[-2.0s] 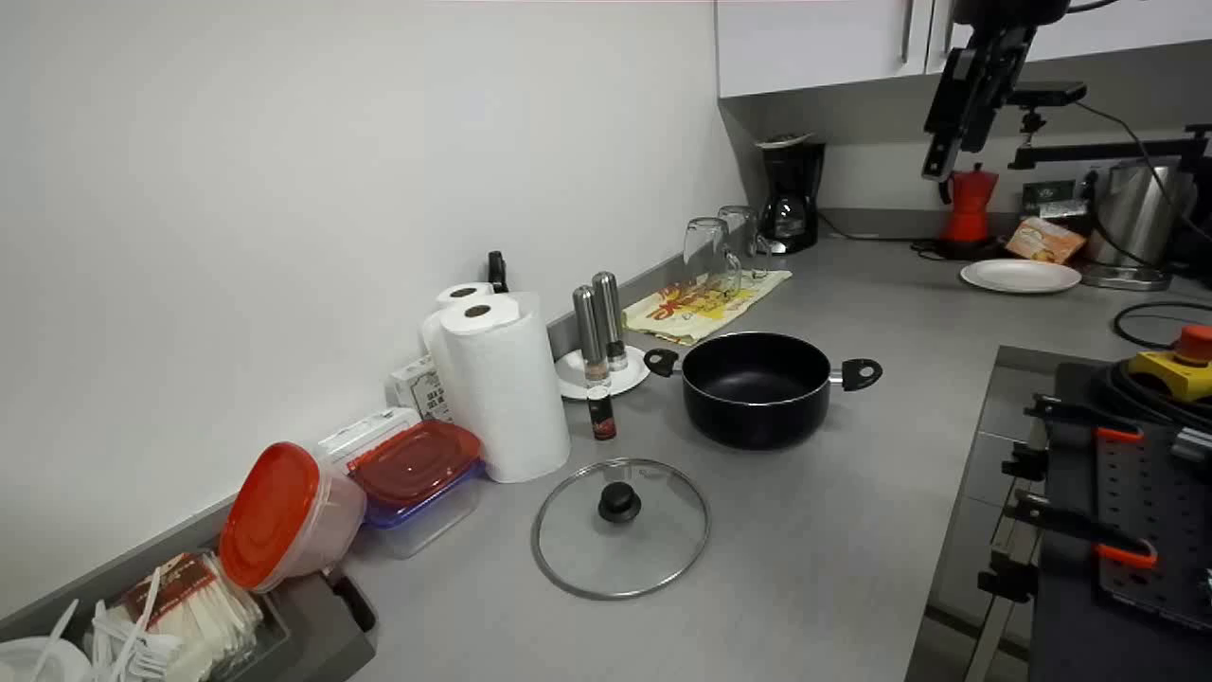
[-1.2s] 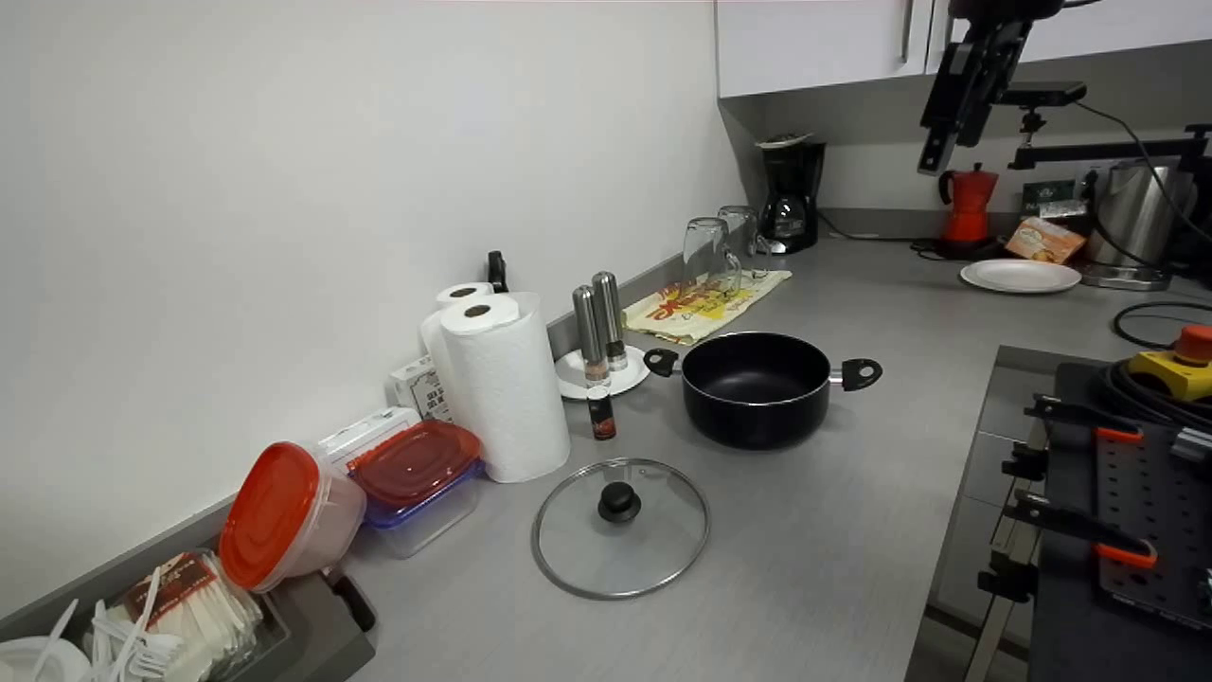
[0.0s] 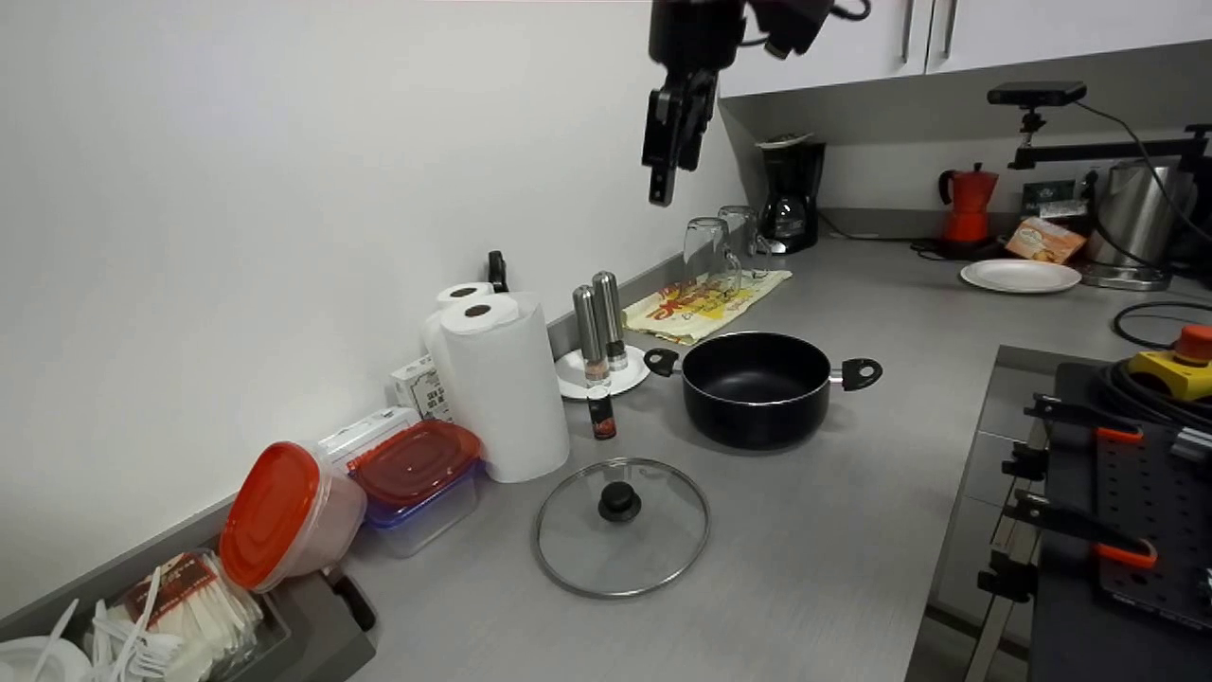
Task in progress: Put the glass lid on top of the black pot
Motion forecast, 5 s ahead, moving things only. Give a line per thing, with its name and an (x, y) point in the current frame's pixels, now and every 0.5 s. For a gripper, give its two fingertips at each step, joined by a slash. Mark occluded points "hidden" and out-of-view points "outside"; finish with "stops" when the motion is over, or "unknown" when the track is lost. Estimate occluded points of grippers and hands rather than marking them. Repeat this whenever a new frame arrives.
glass lid with black knob: (621, 527) (621, 527) (621, 527) (621, 527) (621, 527) (621, 527) (621, 528) (621, 529) (618, 524) (610, 497) (592, 431)
gripper: (683, 168)/(658, 201) (678, 312)/(660, 353) (679, 416)/(668, 468) (579, 390)/(557, 438) (608, 424)/(585, 469) (625, 459)/(599, 504) (634, 478)/(609, 524) (619, 486)/(604, 510) (619, 485)/(605, 509) (610, 459)/(595, 481) (594, 403)/(578, 423)

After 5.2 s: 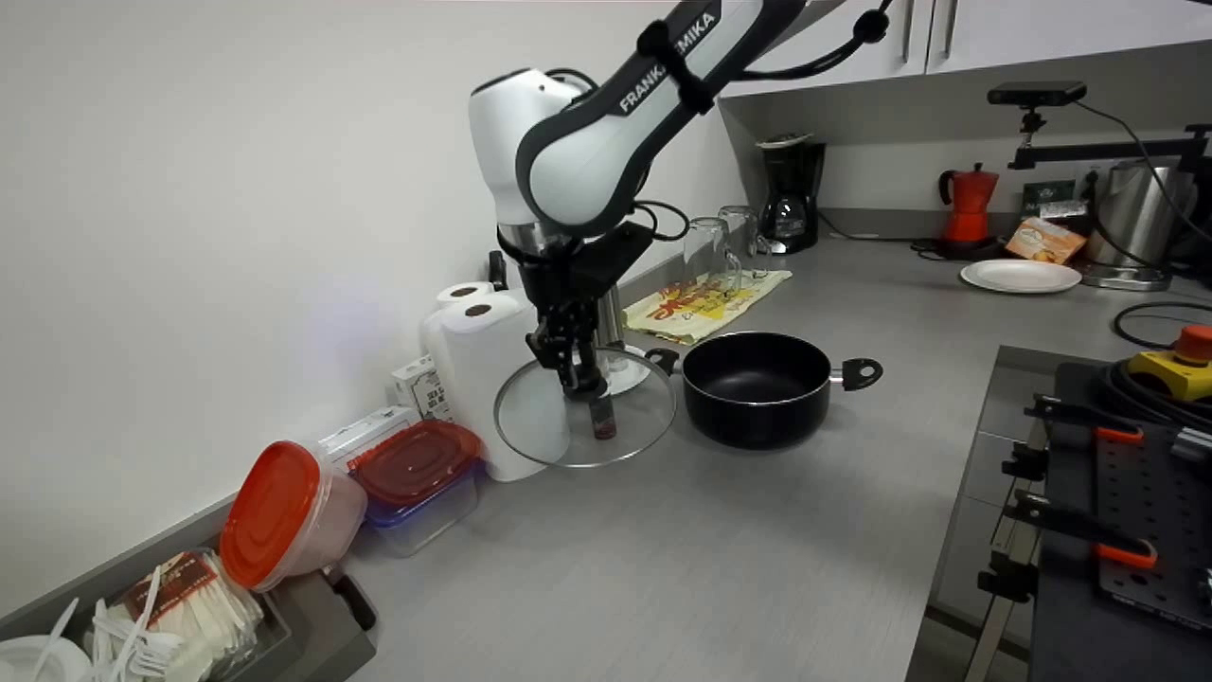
glass lid with black knob: (585, 405) (605, 306) (666, 301) (730, 302) (768, 311) (760, 317) (749, 314) (745, 324) (748, 337) (755, 360) (757, 363)
gripper: (588, 367)/(572, 387) (606, 262)/(590, 281) (702, 207)/(686, 223) (771, 244)/(754, 259) (771, 277)/(753, 291) (768, 288)/(750, 302) (746, 279)/(728, 292) (748, 291)/(733, 304) (750, 305)/(734, 317) (754, 329)/(739, 342) (760, 330)/(745, 343)

